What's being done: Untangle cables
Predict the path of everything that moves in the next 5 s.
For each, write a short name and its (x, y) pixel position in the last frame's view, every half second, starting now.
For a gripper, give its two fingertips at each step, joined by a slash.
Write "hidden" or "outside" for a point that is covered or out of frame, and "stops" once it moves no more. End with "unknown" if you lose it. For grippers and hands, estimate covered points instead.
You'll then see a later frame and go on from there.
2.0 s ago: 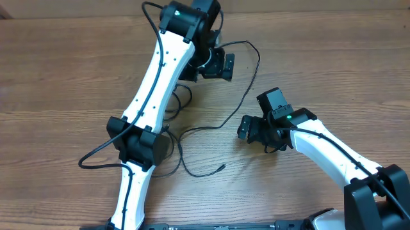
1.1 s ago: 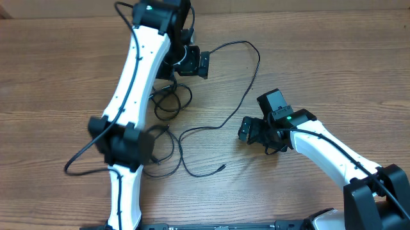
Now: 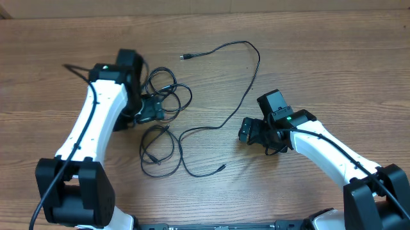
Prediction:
coiled black cable with silver plugs: (168, 93) (168, 93) (168, 93) (168, 93) (168, 91) (169, 86) (170, 82) (170, 82) (170, 82) hidden hidden
loosely looped black cable: (160, 151) (160, 151) (159, 148) (159, 144) (159, 139) (158, 132) (158, 125) stops
robot's left gripper: (128, 127)/(157, 119) (131, 145)/(153, 137) (132, 146)/(150, 140) (134, 146)/(145, 143) (140, 135)/(140, 135) (134, 110)/(142, 106) (121, 117)/(149, 106) (119, 106)/(150, 94) (148, 107)/(179, 102) (172, 119)/(203, 120) (178, 120)/(210, 122)
robot's right gripper: (241, 135)/(269, 143) (241, 135)/(269, 142) (241, 135)/(269, 142) (241, 135)/(269, 142) (241, 135)/(269, 142) (241, 135)/(269, 142) (241, 135)/(269, 142) (240, 135)/(266, 142) (247, 89)/(279, 98) (264, 73)/(296, 82) (258, 59)/(288, 68)

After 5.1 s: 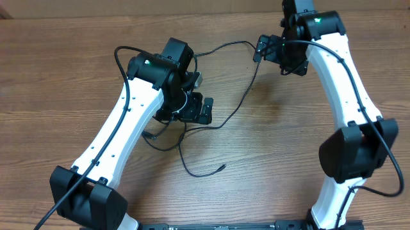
long black cable: (225, 107) (225, 107) (225, 107) (225, 107) (230, 107) (261, 105) (307, 102) (352, 98) (352, 98) (352, 98) (351, 94)
robot's right gripper: (256, 61)/(285, 70) (253, 65)/(276, 72) (246, 79)/(261, 84) (246, 78)/(260, 81) (254, 84)/(254, 84) (304, 53)/(304, 53) (392, 57)/(398, 65) (344, 70)/(362, 88) (281, 73)/(307, 87) (261, 90)/(280, 97) (269, 97)/(272, 98)

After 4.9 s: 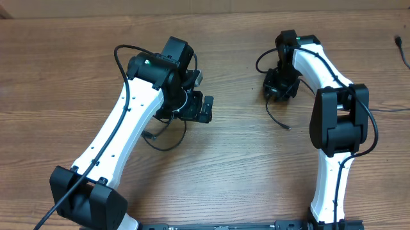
long black cable: (352, 98) (346, 75) (341, 63) (341, 64) (341, 64) (341, 64) (340, 61) (343, 55) (348, 44) (321, 59) (300, 70)
robot's right gripper: (267, 97)/(274, 100) (277, 51)/(277, 51) (283, 9)/(298, 17) (337, 41)/(364, 58) (388, 61)/(409, 85) (370, 79)/(389, 102) (380, 86)/(381, 87) (396, 66)/(396, 66) outside (365, 20)/(365, 20) (348, 44)/(348, 44)

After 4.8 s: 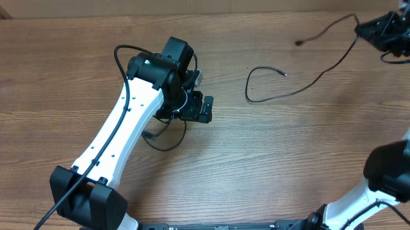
long black cable: (305, 68) (292, 73) (286, 75) (289, 79) (292, 82) (292, 82) (292, 82) (292, 82) (291, 86) (289, 89) (295, 96)
robot's right gripper: (356, 33)/(356, 33) (335, 45)/(335, 45) (335, 56)/(335, 56) (336, 62)/(355, 74) (330, 58)/(355, 75) (296, 73)/(321, 87) (287, 81)/(311, 96) (293, 95)/(315, 113) (300, 104)/(311, 114) (306, 110)/(306, 110) (322, 106)/(322, 106)

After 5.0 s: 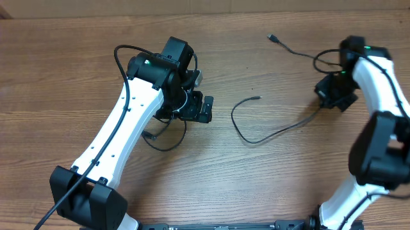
long black cable: (295, 96) (312, 100) (318, 103) (318, 103) (318, 103) (318, 103) (321, 100) (327, 89) (336, 80) (335, 76) (332, 75)
robot's right gripper: (322, 106)/(322, 106) (342, 103)/(342, 103) (345, 91)/(354, 104) (306, 90)/(323, 108) (260, 98)/(278, 110) (257, 105)/(272, 117) (263, 110)/(265, 111) (276, 86)/(276, 86) (315, 32)/(315, 32) (322, 35)/(333, 50) (324, 68)/(343, 86)

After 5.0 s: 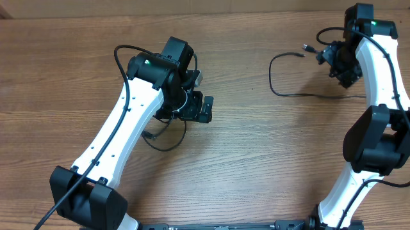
long black cable: (332, 75) (332, 75) (332, 75) (325, 70) (312, 60) (313, 53) (319, 47) stops
robot's right gripper: (323, 67)/(342, 85) (318, 82)/(337, 99) (312, 87)/(328, 102) (313, 94)/(322, 102) (304, 74)/(304, 74) (324, 43)/(325, 45) (330, 48)/(342, 68) (270, 56)/(292, 62) (264, 70)/(281, 70) (264, 79)/(276, 79) (268, 73)/(268, 73)

